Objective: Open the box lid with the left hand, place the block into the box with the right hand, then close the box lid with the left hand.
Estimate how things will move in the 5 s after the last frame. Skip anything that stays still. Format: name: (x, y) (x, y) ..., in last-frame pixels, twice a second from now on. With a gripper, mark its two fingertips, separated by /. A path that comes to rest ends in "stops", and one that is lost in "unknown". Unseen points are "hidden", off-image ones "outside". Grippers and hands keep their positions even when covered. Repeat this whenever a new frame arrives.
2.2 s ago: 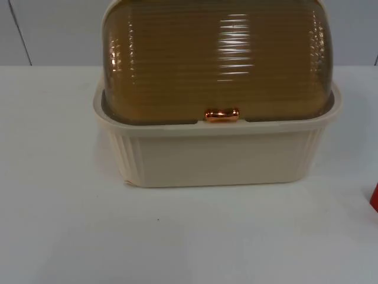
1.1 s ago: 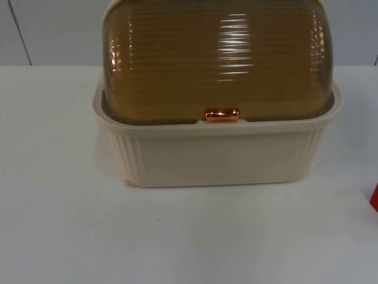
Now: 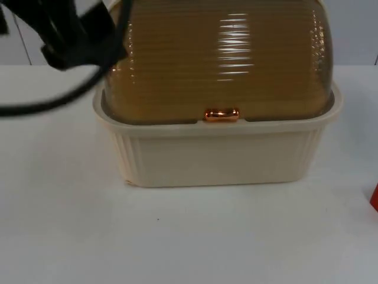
amber translucent box lid: (217, 59) (217, 59) (217, 59) (217, 59) (217, 59) (217, 59) (217, 59) (217, 58) (217, 56) (217, 53) (216, 36)
left gripper: (123, 52)/(80, 0) (201, 92)/(185, 1) (232, 123)/(217, 10) (235, 147)/(217, 37) (230, 140)/(222, 78) (228, 128)/(223, 93) (225, 118)/(223, 105) (224, 116)/(223, 104) (223, 114)/(222, 103) (222, 108)/(221, 97) (218, 72)/(217, 58)

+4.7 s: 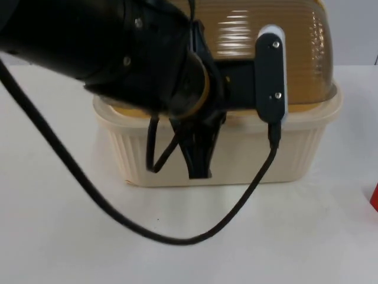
amber translucent box lid: (217, 51) (216, 27) (216, 17) stops
left gripper: (221, 105)/(220, 93) (216, 50)/(216, 34) (184, 24)/(187, 0) (185, 64)/(193, 12) outside outside outside outside outside outside outside

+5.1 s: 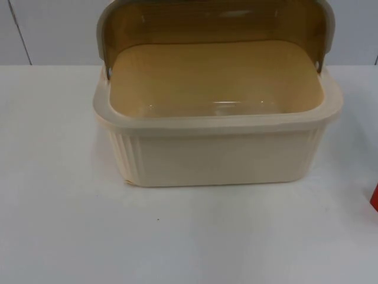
red block: (377, 198) (377, 198) (377, 198) (377, 198) hidden hidden hidden hidden hidden (253, 4) (245, 36)
right gripper: outside outside outside (373, 205)/(377, 180) outside outside outside outside outside (245, 2)/(263, 0) (235, 50)/(255, 29)

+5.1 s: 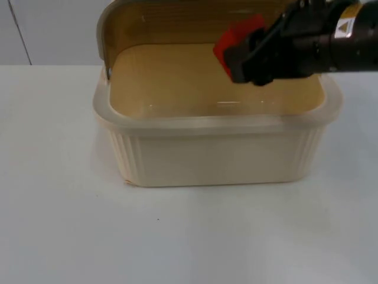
red block: (242, 47) (246, 67) (233, 66) (232, 93) (231, 121) stops
right gripper: (232, 66)/(253, 39) (227, 92)/(245, 64) (213, 84)/(232, 58) (202, 74)/(218, 49) (191, 63)/(204, 40) outside outside outside outside outside outside

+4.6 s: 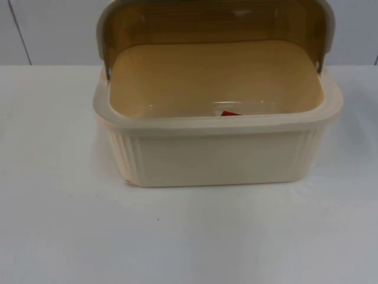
amber translucent box lid: (216, 17) (216, 17) (216, 17) (216, 17) (216, 17) (216, 17) (216, 17) (216, 17) (217, 17) (217, 18) (218, 33)
left gripper: outside outside outside outside outside outside outside outside outside (224, 7)/(215, 0) (237, 41)/(224, 18)

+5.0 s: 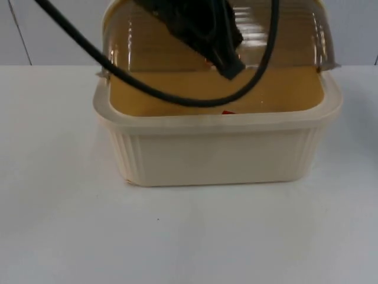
amber translucent box lid: (218, 33) (218, 46) (217, 58) stops

